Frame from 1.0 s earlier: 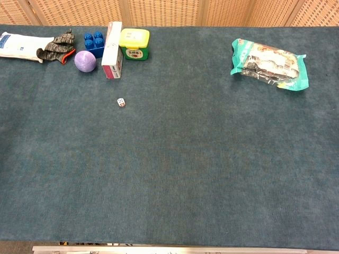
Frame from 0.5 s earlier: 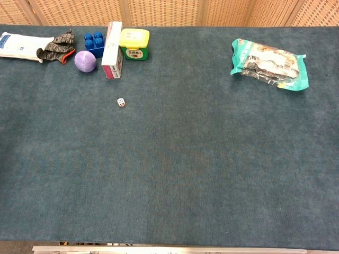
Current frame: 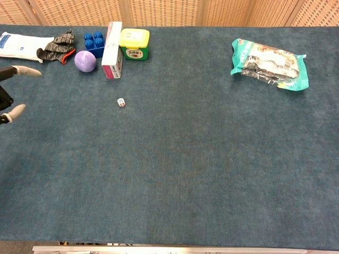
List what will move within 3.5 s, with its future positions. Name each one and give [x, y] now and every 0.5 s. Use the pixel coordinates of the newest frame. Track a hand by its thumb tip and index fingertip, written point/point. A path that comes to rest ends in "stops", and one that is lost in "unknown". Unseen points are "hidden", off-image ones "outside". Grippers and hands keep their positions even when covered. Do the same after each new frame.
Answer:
small white die: [121, 103] [121, 103] [121, 103] [121, 103] [121, 103] [116, 104] stops
five-fingered robot hand: [24, 106]/[41, 75] [67, 104]/[84, 92] [99, 101]/[115, 96] [115, 102]/[129, 95] [118, 104]/[130, 100] [108, 106]/[120, 102] [81, 90]/[90, 75] outside

